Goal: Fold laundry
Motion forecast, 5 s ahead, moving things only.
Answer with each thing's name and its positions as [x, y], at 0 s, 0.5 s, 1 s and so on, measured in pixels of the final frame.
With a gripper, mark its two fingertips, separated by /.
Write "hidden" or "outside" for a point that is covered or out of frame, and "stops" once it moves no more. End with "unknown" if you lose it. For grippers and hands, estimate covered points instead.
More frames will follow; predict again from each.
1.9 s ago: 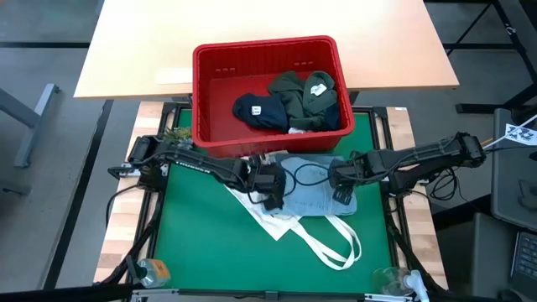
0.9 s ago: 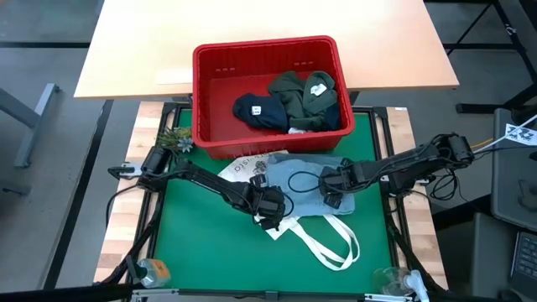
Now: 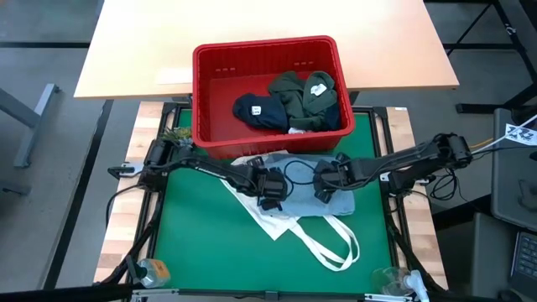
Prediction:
robot's left gripper: [268, 177]/[270, 182] [267, 179]/[269, 183] [284, 170]/[287, 175] [289, 164]/[292, 168] [277, 163]/[280, 166] [283, 164]/[286, 168] [293, 190]/[295, 195] [273, 194]/[275, 199] [271, 197]/[274, 202] [263, 201]/[265, 206] [265, 199]/[267, 204]
robot's right gripper: [321, 181]/[327, 172] [326, 185]/[331, 176] [326, 172]/[333, 163] [329, 167]/[336, 160] [333, 170]/[341, 164] [338, 170]/[346, 163] [330, 180]/[337, 172] [324, 195]/[330, 186] [323, 199]/[328, 190] stops

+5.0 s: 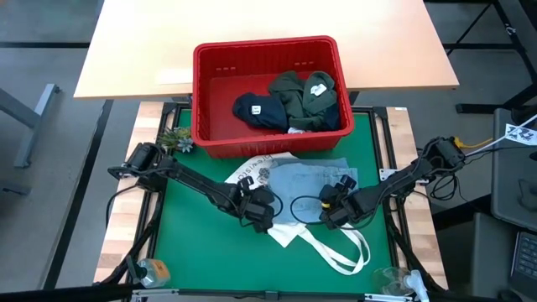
robot's left gripper: [265, 199]/[267, 204] [278, 197]/[280, 202] [267, 196]/[270, 200] [270, 203]/[272, 207] [280, 194]/[283, 199] [276, 192]/[278, 196] [281, 185]/[284, 190] [284, 198]/[286, 203] [281, 203]/[283, 208] [280, 204]/[283, 209] [296, 206]/[298, 211]
robot's right gripper: [324, 201]/[330, 192] [323, 207]/[328, 197] [332, 212]/[337, 202] [331, 212]/[336, 202] [328, 209]/[334, 199] [330, 209]/[335, 199] [335, 197]/[341, 187] [334, 204]/[338, 193] [332, 204]/[337, 195] [336, 205]/[341, 196] [343, 198]/[348, 188]

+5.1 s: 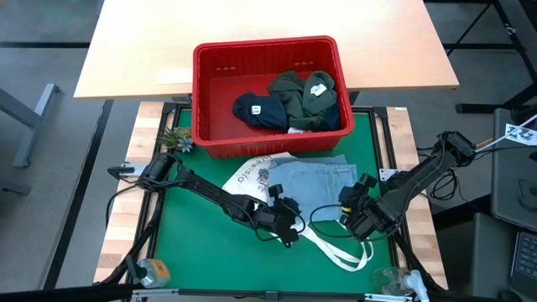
robot's left gripper: [300, 206]/[301, 211] [309, 205]/[310, 211] [309, 205]/[310, 211] [309, 205]/[310, 211] [309, 205]/[310, 211] [309, 205]/[310, 211] [309, 205]/[311, 211] [309, 205]/[311, 211] [309, 204]/[311, 210] [317, 191]/[320, 197] [308, 145]/[311, 151]
robot's right gripper: [342, 199]/[347, 189] [342, 201]/[347, 190] [342, 202]/[347, 192] [342, 203]/[347, 192] [342, 203]/[347, 193] [325, 212]/[329, 201] [316, 170]/[323, 159] [317, 127]/[326, 117] [318, 122]/[326, 113] [321, 116]/[329, 106] [327, 103]/[336, 96]

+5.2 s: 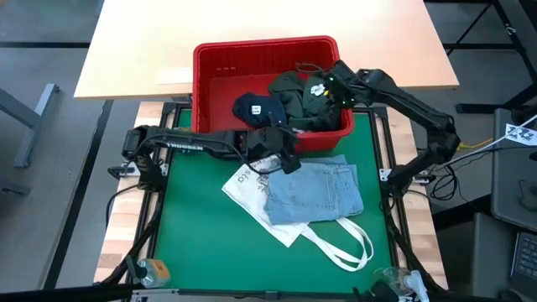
dark green garment: [304, 100] [304, 100] [304, 100] [303, 99] [302, 88] [300, 77] stops
navy boxer briefs: [281, 113] [281, 113] [281, 113] [288, 112] [302, 106] [315, 101] stops
robot's left gripper: [299, 134]/[301, 140] [295, 133]/[298, 138] [294, 133]/[296, 138] [293, 131]/[295, 136] [284, 120]/[287, 125] [287, 114]/[291, 120] [300, 112]/[303, 118] [311, 109]/[315, 121] [315, 96]/[321, 106] [317, 90]/[323, 99] [323, 100]/[323, 100]
robot's right gripper: [331, 108]/[340, 100] [328, 116]/[336, 109] [326, 117]/[332, 111] [329, 113]/[330, 112] [325, 77]/[325, 76] [324, 59]/[325, 58] [322, 61]/[323, 60] stops

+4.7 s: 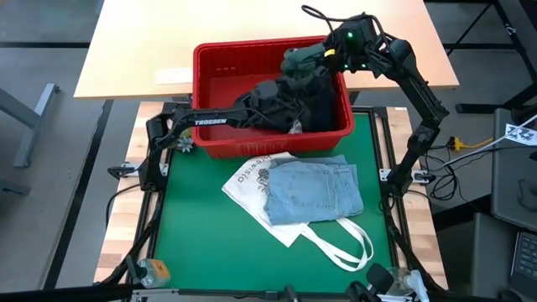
dark green garment: [298, 77] [297, 77] [293, 85] [289, 93] [286, 98] [286, 98] [286, 98] [286, 98] [286, 98] [286, 98] hidden
navy boxer briefs: [315, 101] [314, 101] [303, 103] [292, 105] [284, 106] [283, 106] [280, 106] [275, 101] [272, 99] stops
robot's left gripper: [319, 90]/[322, 96] [322, 100]/[322, 100] [291, 90]/[291, 90] [268, 77]/[268, 77] [256, 68]/[256, 68] [255, 72]/[255, 72] [255, 71]/[255, 71] [243, 59]/[243, 59] [238, 59]/[238, 59] stops
robot's right gripper: [320, 59]/[321, 58] [320, 58]/[321, 57] [319, 58]/[321, 57] [318, 65]/[327, 55] [323, 96]/[329, 87] [322, 127]/[326, 120] [309, 127]/[313, 121] [297, 118]/[302, 113] [293, 113]/[298, 108] [288, 107]/[293, 103] [289, 105]/[291, 103]

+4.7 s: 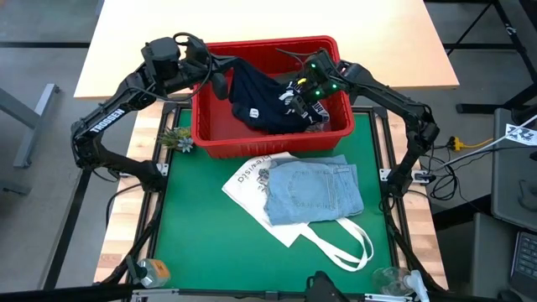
navy boxer briefs: [272, 98] [272, 96] [269, 91] [257, 72] [264, 73] [276, 85] [286, 97] [294, 108] [302, 118] [307, 128] [306, 132]
robot's left gripper: [237, 58]/[237, 58] [237, 58]/[237, 58] [226, 49]/[226, 49] [195, 32]/[195, 32] [193, 33]/[193, 33] [197, 41]/[197, 41] [209, 67]/[209, 67] [216, 80]/[216, 80] [234, 90]/[234, 90] [233, 92]/[233, 92] [241, 99]/[241, 99]
robot's right gripper: [288, 107]/[293, 102] [289, 103]/[289, 102] [290, 68]/[290, 68] [310, 35]/[311, 35] [326, 37]/[326, 36] [352, 50]/[352, 50] [365, 78]/[365, 78] [390, 87]/[390, 87] [392, 95]/[392, 95] [397, 98]/[397, 98] [391, 109]/[391, 109]

